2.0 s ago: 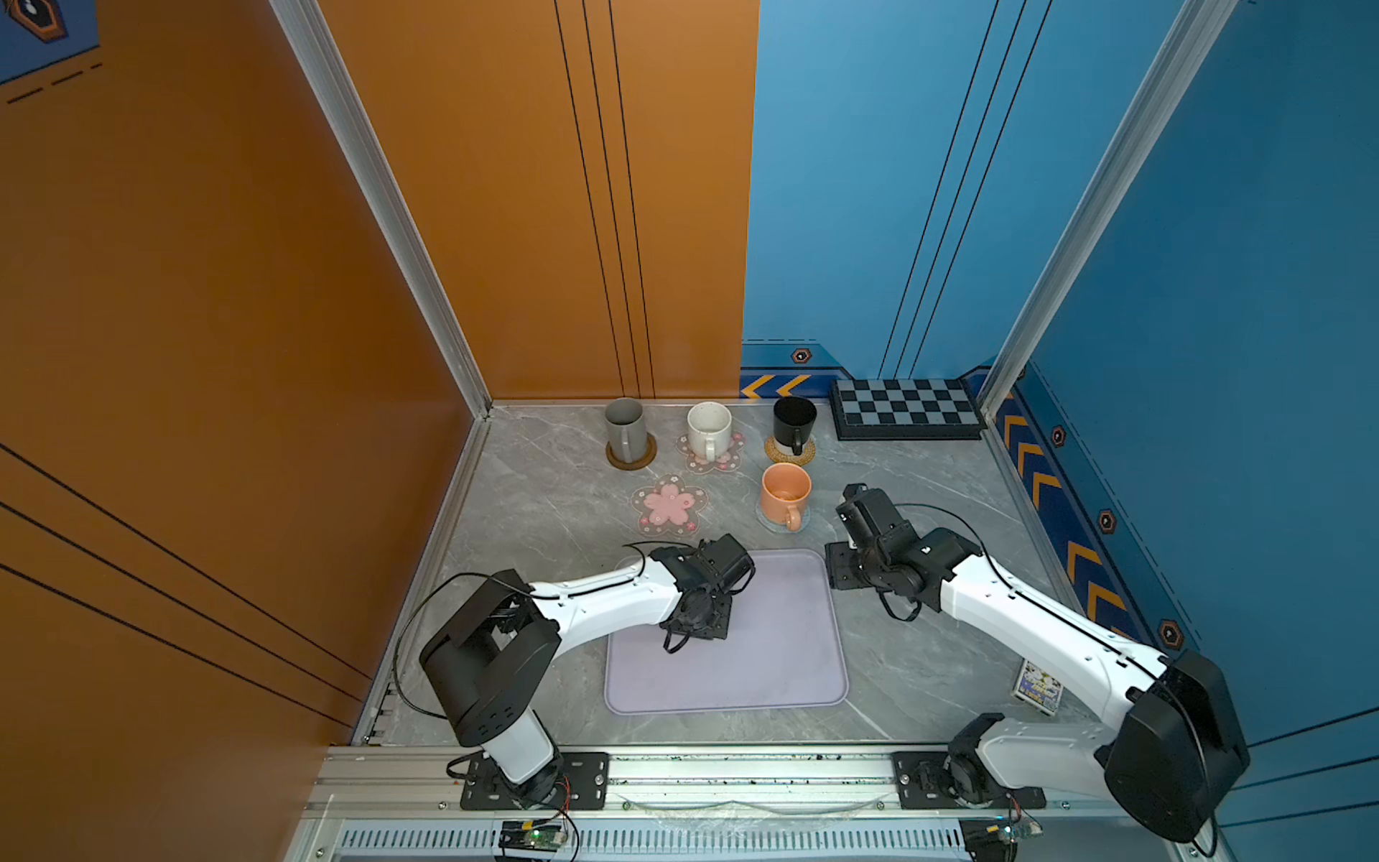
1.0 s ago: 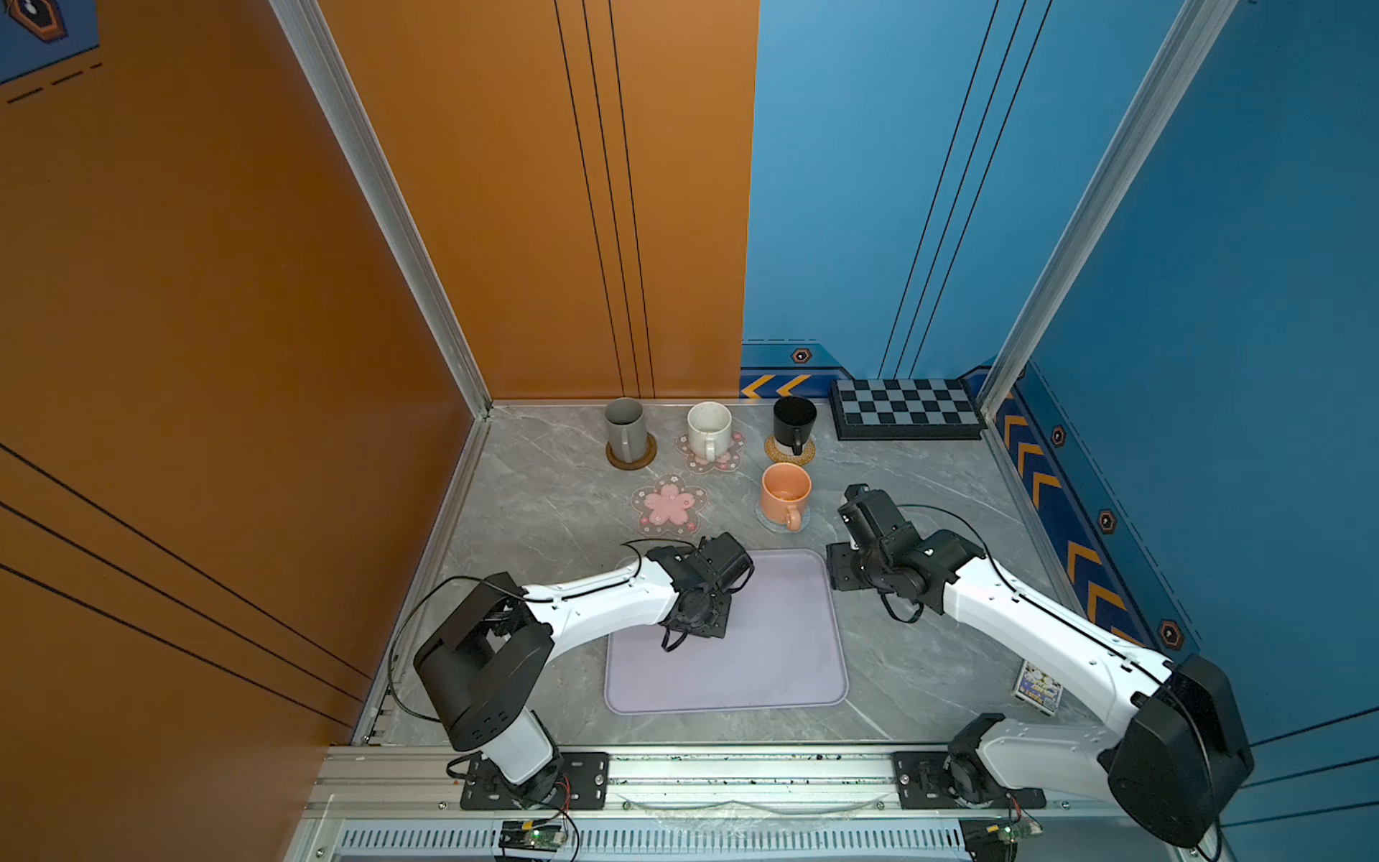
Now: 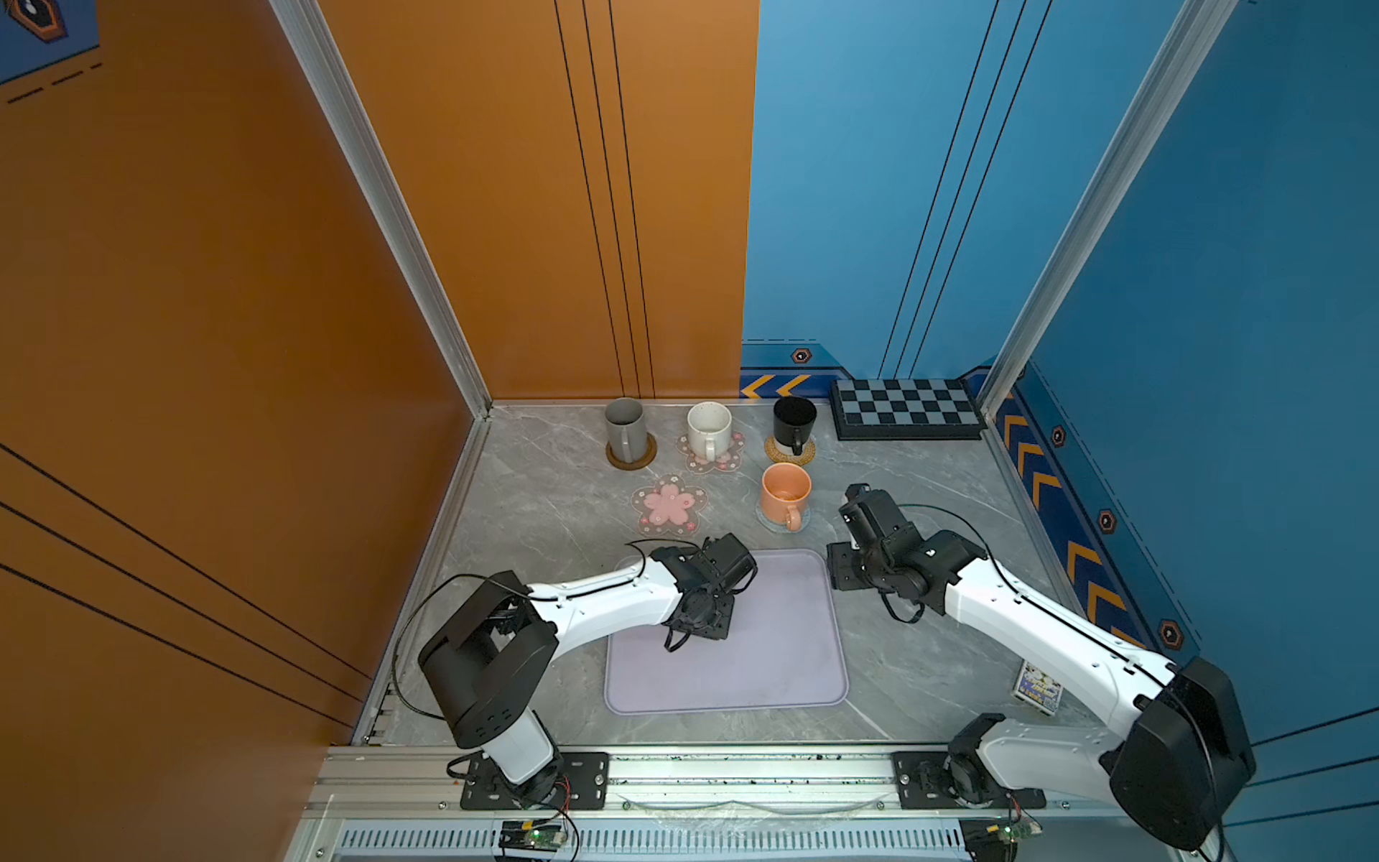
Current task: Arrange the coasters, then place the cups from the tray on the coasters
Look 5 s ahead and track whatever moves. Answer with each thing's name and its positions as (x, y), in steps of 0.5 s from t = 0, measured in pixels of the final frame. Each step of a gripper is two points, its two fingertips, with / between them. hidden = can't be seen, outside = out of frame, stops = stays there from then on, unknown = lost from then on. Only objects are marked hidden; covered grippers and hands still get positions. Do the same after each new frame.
robot's left gripper: (698, 620)/(715, 624) (701, 615)/(712, 617) (704, 614)/(711, 616) (704, 614)/(711, 615) (699, 611)/(706, 613) (687, 604)/(694, 605) (669, 588)/(676, 590) (658, 577)/(665, 578) (657, 560)/(664, 561) (652, 543)/(659, 543) (654, 530)/(661, 530)
robot's right gripper: (829, 564)/(863, 561) (829, 564)/(863, 561) (831, 564)/(866, 561) (831, 564)/(866, 561) (832, 562)/(866, 559) (832, 562)/(866, 559) (835, 560)/(870, 558) (850, 563)/(886, 562) stops

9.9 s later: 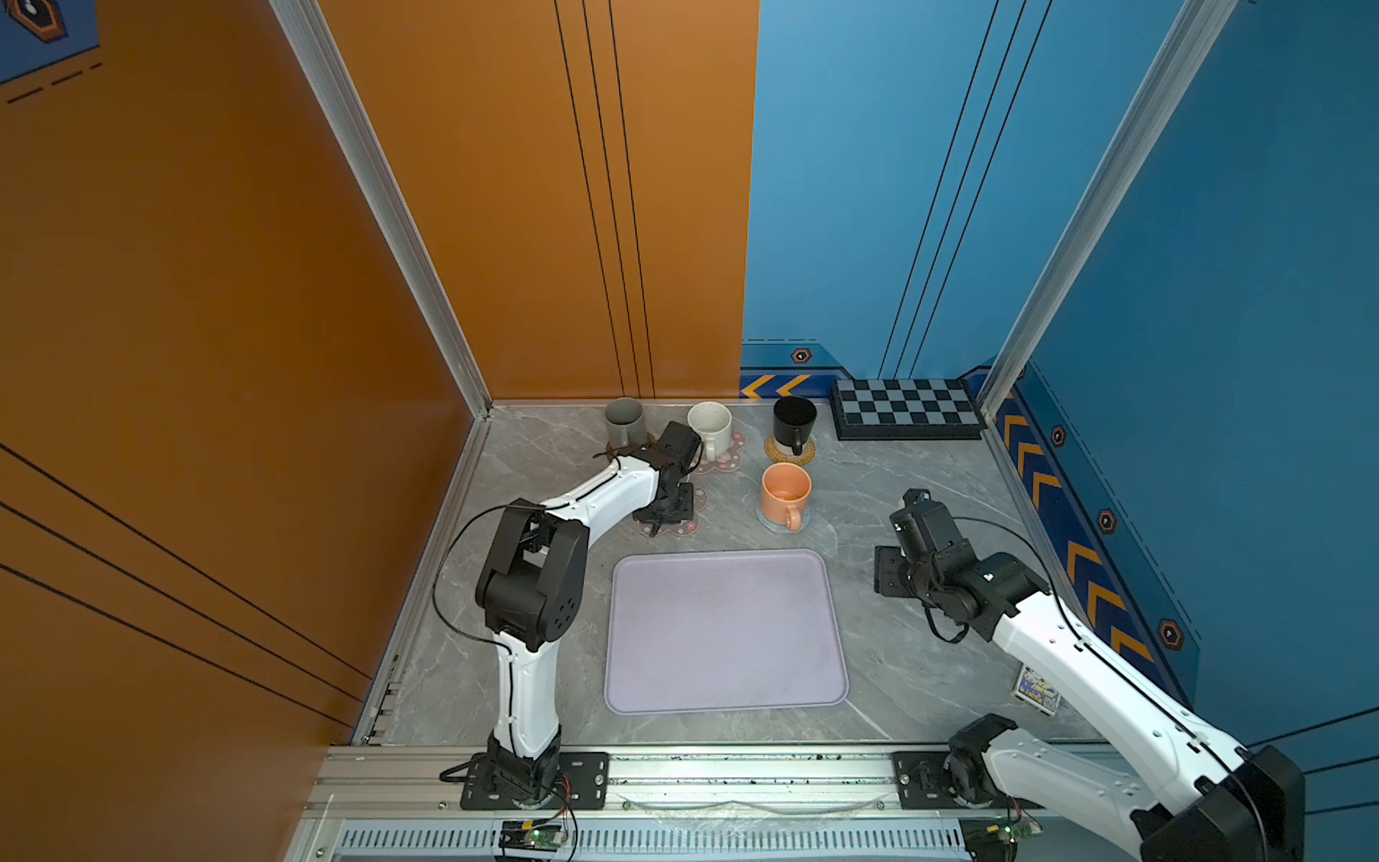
robot's left gripper: (665, 514)/(671, 514) (663, 517)/(670, 516) (665, 519)/(671, 518) (663, 523)/(672, 523) (662, 518)/(671, 518) (645, 528)/(658, 529) (616, 535)/(629, 534) (565, 549)/(580, 547) (533, 546)/(554, 540) (526, 522)/(551, 517) (542, 520)/(568, 516)
robot's right gripper: (877, 565)/(914, 567) (876, 565)/(914, 567) (876, 565)/(913, 567) (876, 565)/(913, 567) (877, 566)/(915, 568) (878, 566)/(917, 568) (877, 569)/(915, 570) (886, 562)/(925, 564) (923, 553)/(966, 560) (928, 536)/(975, 550) (907, 522)/(952, 531)

